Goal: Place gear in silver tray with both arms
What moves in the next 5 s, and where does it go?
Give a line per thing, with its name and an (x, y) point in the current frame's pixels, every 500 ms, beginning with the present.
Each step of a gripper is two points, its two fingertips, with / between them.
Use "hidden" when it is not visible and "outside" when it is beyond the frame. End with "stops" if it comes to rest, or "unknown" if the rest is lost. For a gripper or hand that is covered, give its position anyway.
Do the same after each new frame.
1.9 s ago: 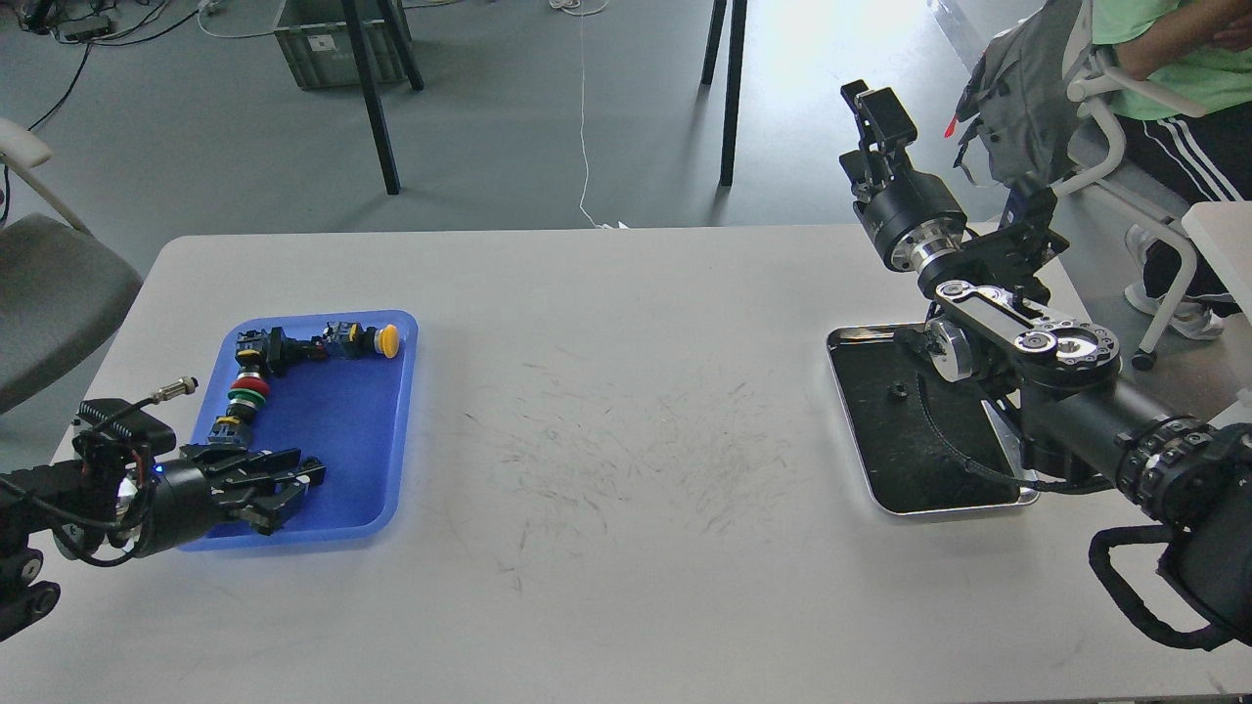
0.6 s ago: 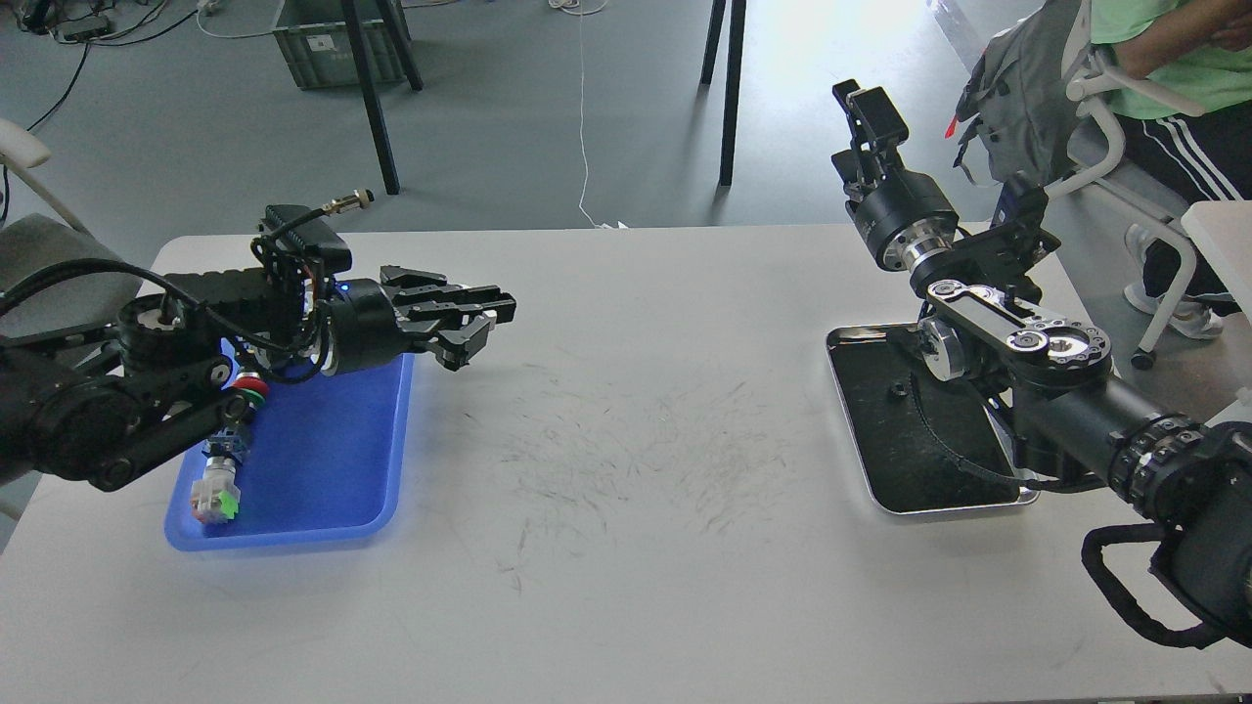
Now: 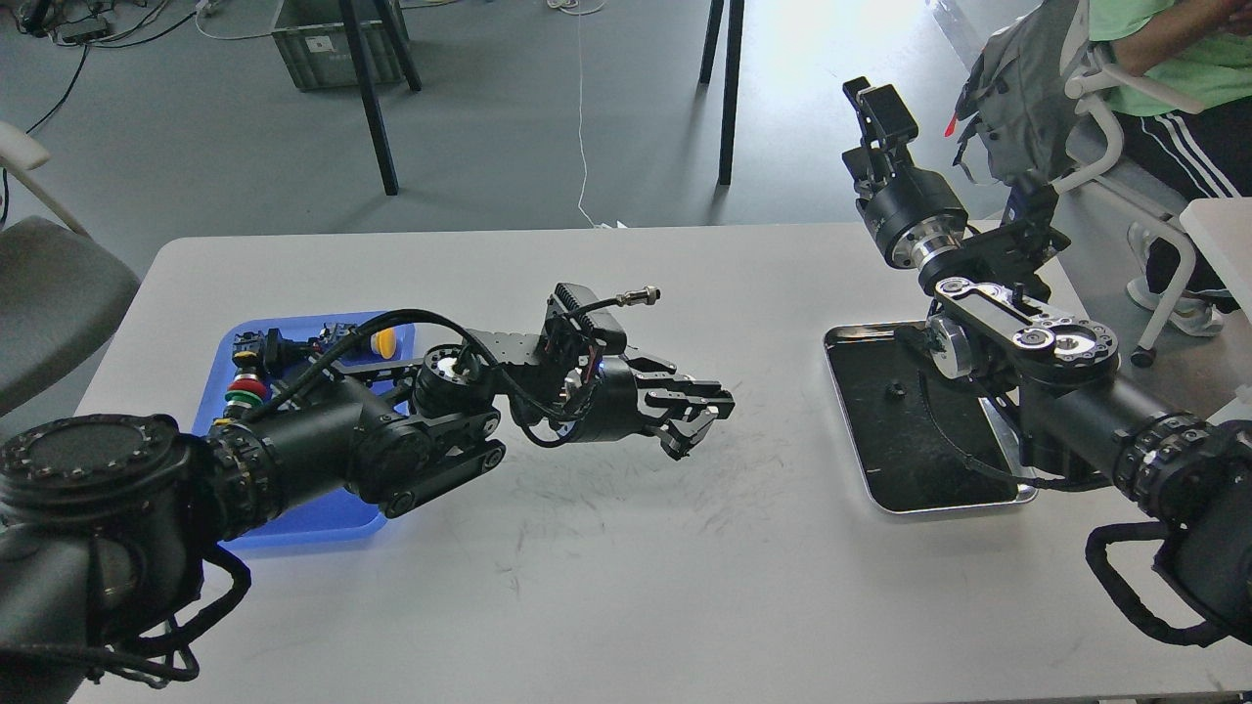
robot's left gripper: (728, 405)/(722, 398) (701, 402)/(694, 395) (712, 400)/(692, 381) (725, 393)/(691, 367) (672, 237)/(618, 243) (452, 120)/(427, 173) (363, 78)/(367, 150) (337, 71)/(346, 145) (300, 65)/(312, 140) (292, 65)/(304, 140) (279, 62)/(292, 138)
robot's right gripper: (852, 87)/(849, 151) (855, 87)/(852, 151) (854, 89)/(852, 152) (854, 88)/(851, 151) (845, 70)/(843, 136) (789, 64)/(804, 125) (680, 195)/(729, 215) (651, 408)/(691, 368) (658, 441)/(689, 395) (682, 444)/(707, 401) (680, 441)/(705, 400)

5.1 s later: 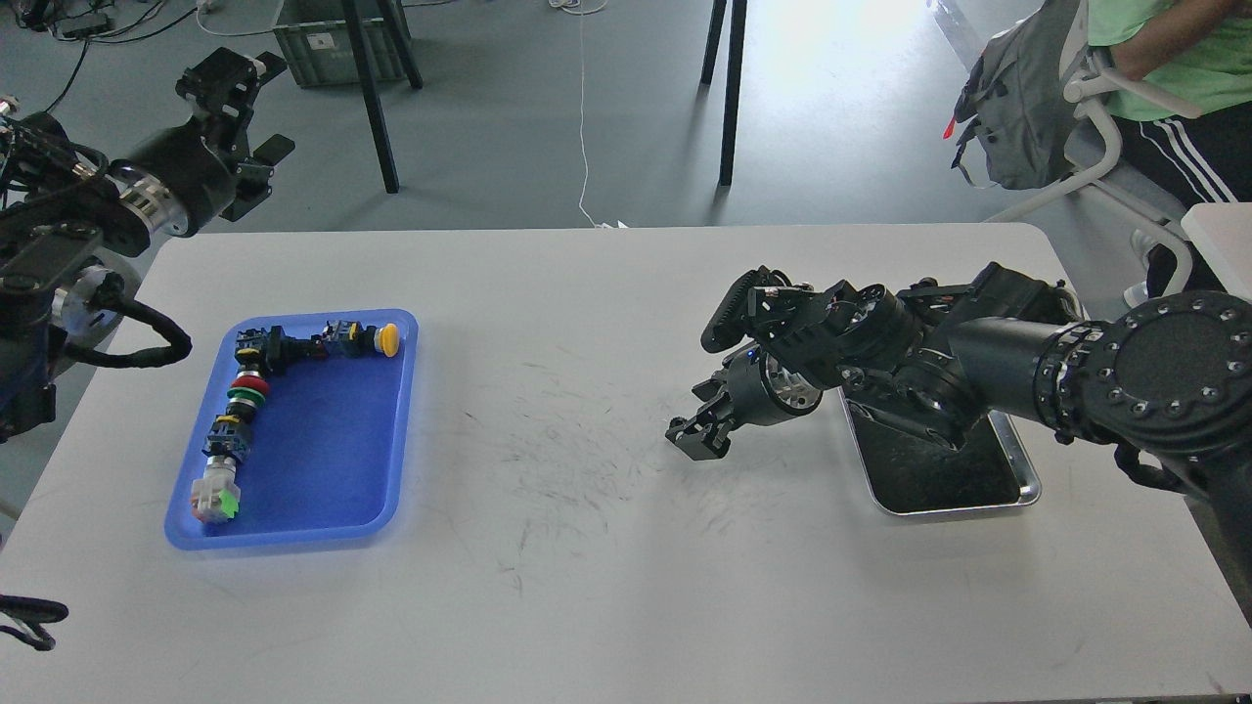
small black gear: (679, 428) (679, 428) (681, 424) (669, 378) (819, 342) (912, 421) (929, 434) hidden (929, 440) stops
robot's left gripper: (272, 63)/(284, 139) (252, 63)/(266, 139) (245, 61)/(259, 138) (243, 70)/(258, 146) (261, 85)/(275, 159) (272, 91)/(285, 165) (274, 100)/(286, 173) (254, 88)/(272, 163) (188, 95)/(227, 169) (205, 109)/(236, 183) (216, 115)/(240, 189)
robot's right gripper: (678, 441)/(702, 401) (675, 435)/(692, 408) (683, 428)/(687, 421) (674, 384)/(674, 383) (839, 349)/(840, 348) (918, 424)/(918, 423) (928, 452)/(945, 417) (919, 445)/(945, 400) (841, 354)/(881, 319) (773, 246)/(821, 230) (746, 109)/(781, 140)

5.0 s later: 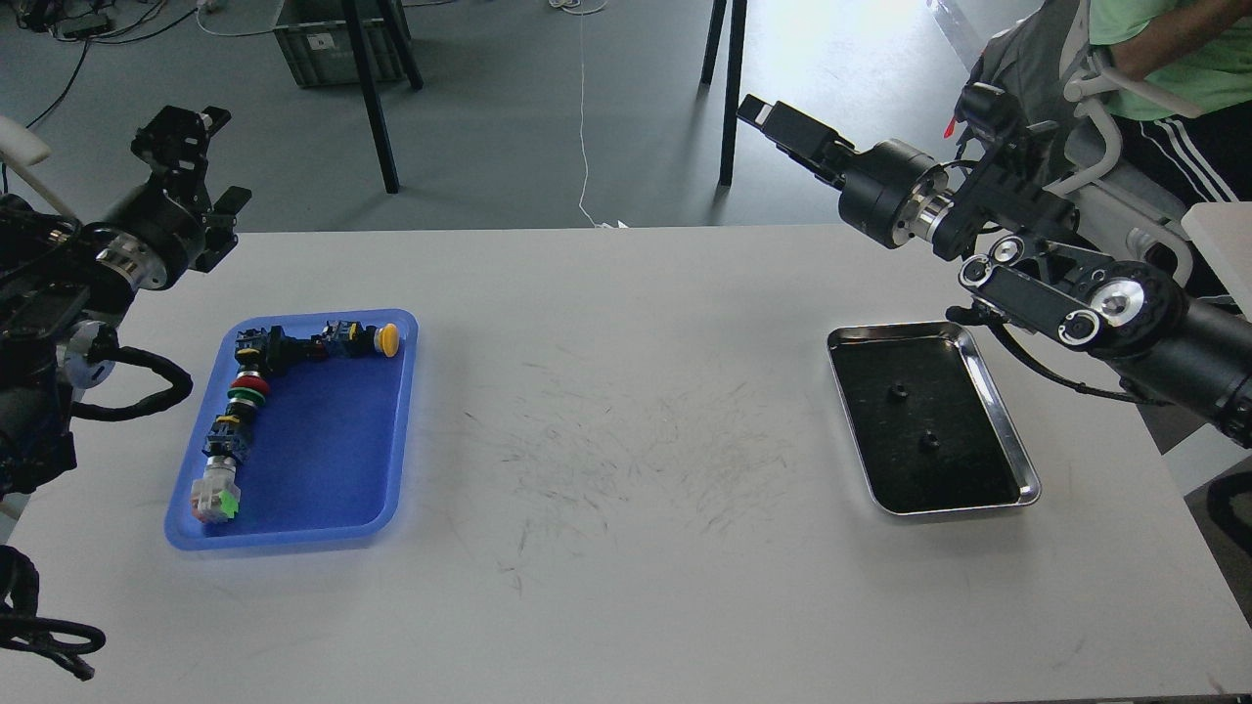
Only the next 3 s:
robot's left gripper: (216, 115)/(240, 188) (243, 130)/(260, 202) (244, 122)/(261, 194) (266, 95)/(290, 169) (238, 87)/(263, 162) (190, 113)/(219, 187) (184, 102)/(216, 177)
robot's right gripper: (747, 106)/(782, 138) (822, 58)/(817, 126) (834, 66)/(819, 137) (711, 48)/(700, 125) (753, 28)/(727, 108) (826, 46)/(790, 123) (882, 55)/(831, 130)

